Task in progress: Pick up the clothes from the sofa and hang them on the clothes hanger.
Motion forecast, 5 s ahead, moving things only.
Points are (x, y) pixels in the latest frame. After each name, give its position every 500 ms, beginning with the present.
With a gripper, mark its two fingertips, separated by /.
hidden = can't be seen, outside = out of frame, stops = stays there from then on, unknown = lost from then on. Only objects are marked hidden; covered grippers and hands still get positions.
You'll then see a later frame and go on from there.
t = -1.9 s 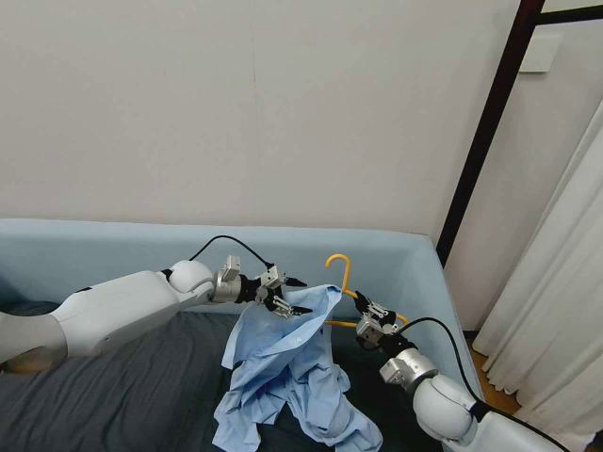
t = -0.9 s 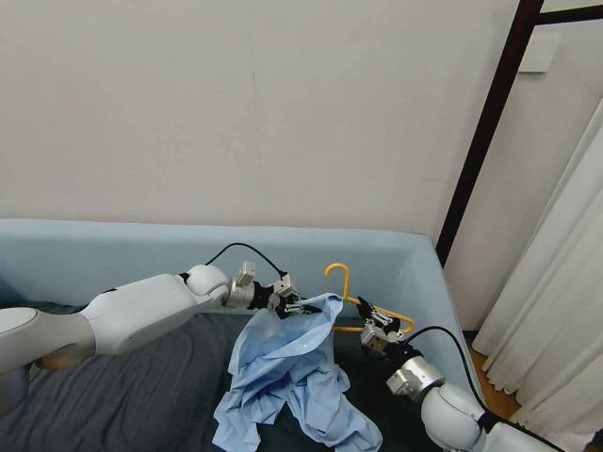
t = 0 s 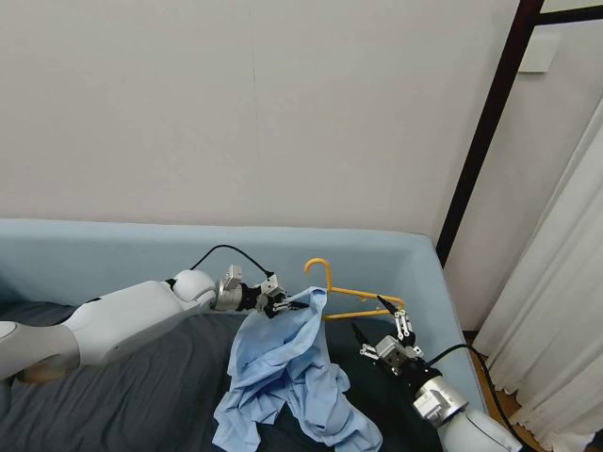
light blue shirt: (288, 375) (284, 375) (277, 378) (273, 385) (271, 386) (269, 387) (268, 388) (271, 385) (279, 373) (280, 363) (285, 358)
orange clothes hanger: (330, 299) (309, 299) (285, 306) (274, 318) (271, 322) (268, 326) (266, 328) (269, 324) (276, 312) (267, 305) (267, 299)
robot's left gripper: (305, 304)/(305, 305) (287, 309)/(287, 309) (262, 315)/(262, 315) (250, 330)/(250, 331) (244, 333)/(244, 333) (245, 336)/(246, 337) (243, 339)/(243, 339) (246, 331)/(247, 332) (252, 312)/(253, 313) (243, 303)/(243, 303) (246, 305)/(246, 306)
robot's right gripper: (380, 300)/(355, 324) (386, 367)/(353, 384) (365, 400)/(332, 416) (347, 407)/(319, 407) (343, 410)/(316, 407) (337, 410)/(319, 409) (326, 409)/(323, 409) (334, 391)/(334, 391) (353, 334)/(353, 334) (359, 297)/(359, 297) (356, 283)/(356, 283)

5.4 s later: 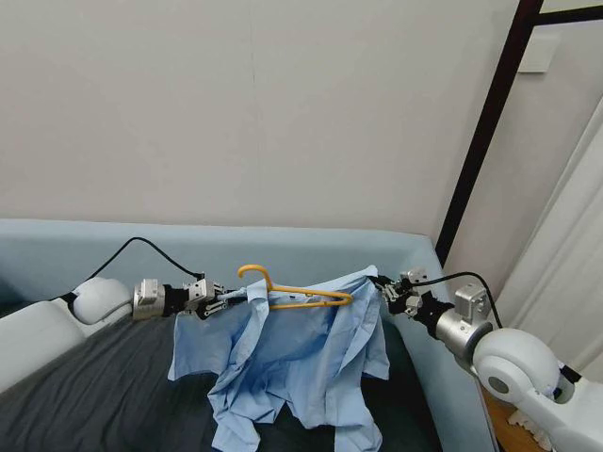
light blue shirt: (290, 355) (285, 353) (296, 354) (316, 349) (324, 333) (331, 318) (336, 309) (337, 307) (318, 315) (327, 326) (341, 338)
orange clothes hanger: (270, 294) (260, 294) (289, 295) (323, 283) (332, 260) (333, 242) (336, 234) (334, 234) (305, 241) (316, 258) (334, 274)
robot's left gripper: (246, 296)/(246, 297) (237, 297)/(237, 297) (258, 298)/(258, 299) (303, 290)/(303, 290) (305, 260)/(305, 261) (300, 247)/(300, 248) (309, 242)/(309, 242) (305, 236)/(305, 237) (276, 240)/(276, 241) (296, 254)/(296, 255) (311, 268)/(311, 268)
robot's right gripper: (372, 276)/(372, 276) (364, 274)/(364, 274) (350, 276)/(350, 276) (351, 279)/(351, 279) (349, 291)/(349, 291) (339, 295)/(339, 295) (344, 285)/(344, 285) (351, 310)/(339, 324) (382, 273)/(351, 308) (410, 247)/(385, 281) (407, 266)/(387, 303)

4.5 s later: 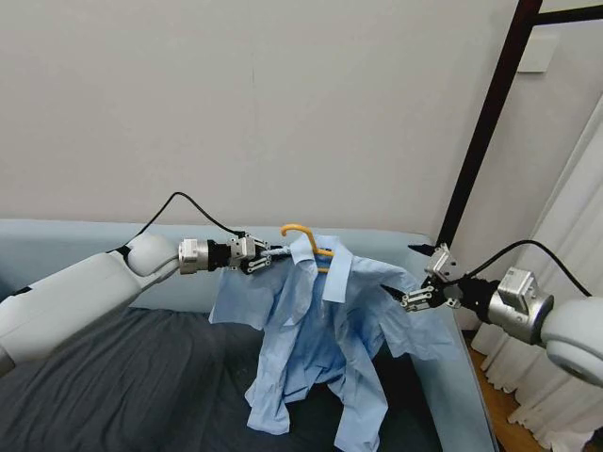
light blue shirt: (327, 326) (341, 338) (345, 345) (346, 347) (347, 348) (351, 344) (355, 341) stops
orange clothes hanger: (316, 258) (334, 274) (339, 283) (340, 287) (340, 287) (348, 278) (355, 268) stops
robot's left gripper: (296, 254)/(296, 255) (311, 268)/(311, 268) (314, 277)/(314, 277) (314, 279)/(314, 280) (312, 276)/(312, 280) (293, 252)/(294, 279) (269, 248)/(290, 284) (291, 275)/(325, 294) (302, 286)/(336, 301) (308, 268)/(343, 281) (311, 272)/(345, 288)
robot's right gripper: (410, 247)/(385, 281) (407, 266)/(387, 303) (394, 287)/(381, 311) (384, 302)/(382, 307) (381, 304)/(379, 307) (379, 291)/(377, 293) (394, 288)/(391, 290) (396, 288)/(393, 290) (392, 285)/(389, 287) stops

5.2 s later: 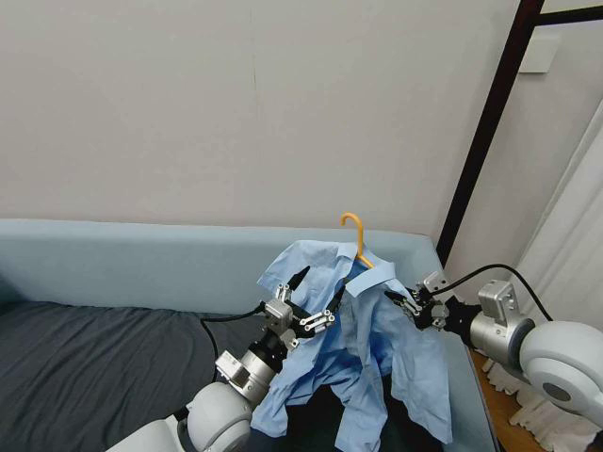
light blue shirt: (354, 340) (354, 340) (354, 340) (354, 342) (352, 342) (348, 339) (348, 337) (348, 331) (359, 321) (371, 310) (384, 299)
orange clothes hanger: (354, 267) (354, 267) (354, 267) (353, 268) (352, 269) (349, 265) (348, 260) (349, 248) (362, 234) (378, 219) (394, 204)
robot's left gripper: (309, 270)/(340, 287) (320, 262)/(350, 273) (334, 263)/(355, 270) (342, 265)/(344, 265) (329, 243)/(330, 243) (303, 228)/(303, 228) (321, 243)/(321, 243) (318, 250)/(318, 250) (316, 252)/(316, 252) (305, 258)/(316, 266) (253, 294)/(287, 305)
robot's right gripper: (391, 290)/(389, 292) (391, 290)/(388, 292) (390, 290)/(388, 292) (391, 290)/(388, 292) (389, 292)/(387, 293) (386, 289)/(384, 290) (384, 284)/(382, 286) (384, 275)/(382, 277) (399, 254)/(396, 255) (408, 250)/(405, 251) (427, 232)/(423, 232)

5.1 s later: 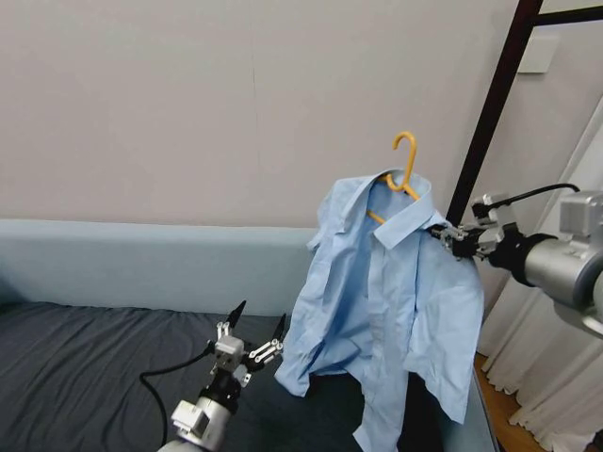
light blue shirt: (386, 297) (457, 264) (528, 231) (532, 266) (551, 266) (539, 218) (524, 199) (511, 188) (524, 179) (521, 177) (515, 175)
orange clothes hanger: (397, 201) (488, 152) (579, 104) hidden hidden (559, 120) (552, 111) (544, 101) (561, 76) (565, 63) (564, 61)
robot's left gripper: (244, 305)/(281, 317) (210, 358)/(253, 360) (207, 385)/(251, 385) (195, 388)/(240, 384) (194, 389)/(239, 386) (202, 396)/(247, 393) (200, 397)/(245, 393) (191, 398)/(236, 394) (196, 397)/(241, 393) (197, 398)/(243, 394) (188, 395)/(235, 391)
robot's right gripper: (432, 222)/(429, 223) (528, 171)/(523, 171) outside outside outside (595, 144)/(590, 144) (578, 104)/(573, 105) (571, 106)/(566, 107) (590, 83)/(585, 85) (587, 68)/(581, 70) (571, 59)/(566, 61)

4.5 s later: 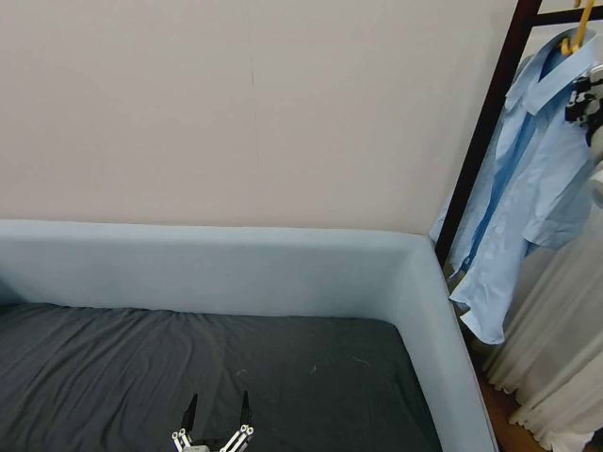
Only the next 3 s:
light blue shirt: (521, 177) (515, 175) (507, 174) (495, 177) (486, 181) stops
orange clothes hanger: (565, 63) (564, 61) (559, 60) (546, 65) (537, 69) stops
robot's right gripper: (587, 68)/(581, 70) (571, 59)/(566, 61) (573, 59)/(568, 61) (545, 61)/(540, 63) (545, 59)/(510, 69) (544, 80)/(485, 96) (462, 178)/(419, 192)

